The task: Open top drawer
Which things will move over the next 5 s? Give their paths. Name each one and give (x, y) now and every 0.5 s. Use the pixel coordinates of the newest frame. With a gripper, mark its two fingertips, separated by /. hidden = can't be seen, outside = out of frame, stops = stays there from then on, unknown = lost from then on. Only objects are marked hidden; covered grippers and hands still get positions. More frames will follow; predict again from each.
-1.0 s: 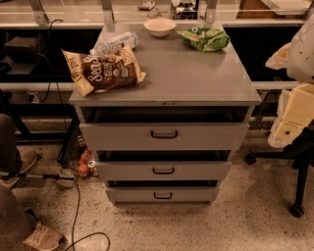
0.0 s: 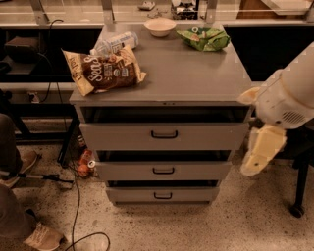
gray drawer with black handle: (164, 129) (164, 129) (164, 129) (164, 129) (164, 129) (164, 129) (164, 129) (164, 130) (164, 130) (165, 141) (165, 147)
robot gripper with yellow fingers: (239, 100)/(246, 173) (221, 118)/(228, 184) (224, 120)/(229, 184) (232, 126)/(234, 188) (235, 127)/(232, 184) (224, 120)/(222, 174) (213, 117)/(213, 167) (205, 117)/(206, 160) (203, 121)/(203, 151) (210, 141)/(210, 158) (214, 152)/(215, 164)

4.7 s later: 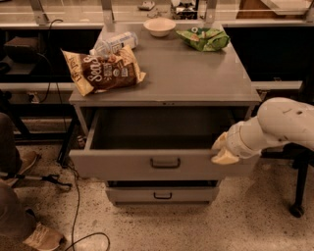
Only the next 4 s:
gray drawer with black handle: (165, 145) (165, 148) (165, 151) (166, 158) (166, 161) (166, 164) stops
robot gripper with yellow fingers: (212, 148)/(212, 160) (215, 154)/(216, 166) (218, 160)/(219, 172) (223, 173)/(223, 187) (225, 179)/(225, 193) (228, 184)/(227, 198) (228, 184)/(227, 198) (238, 163)/(235, 213) (259, 144)/(256, 209)

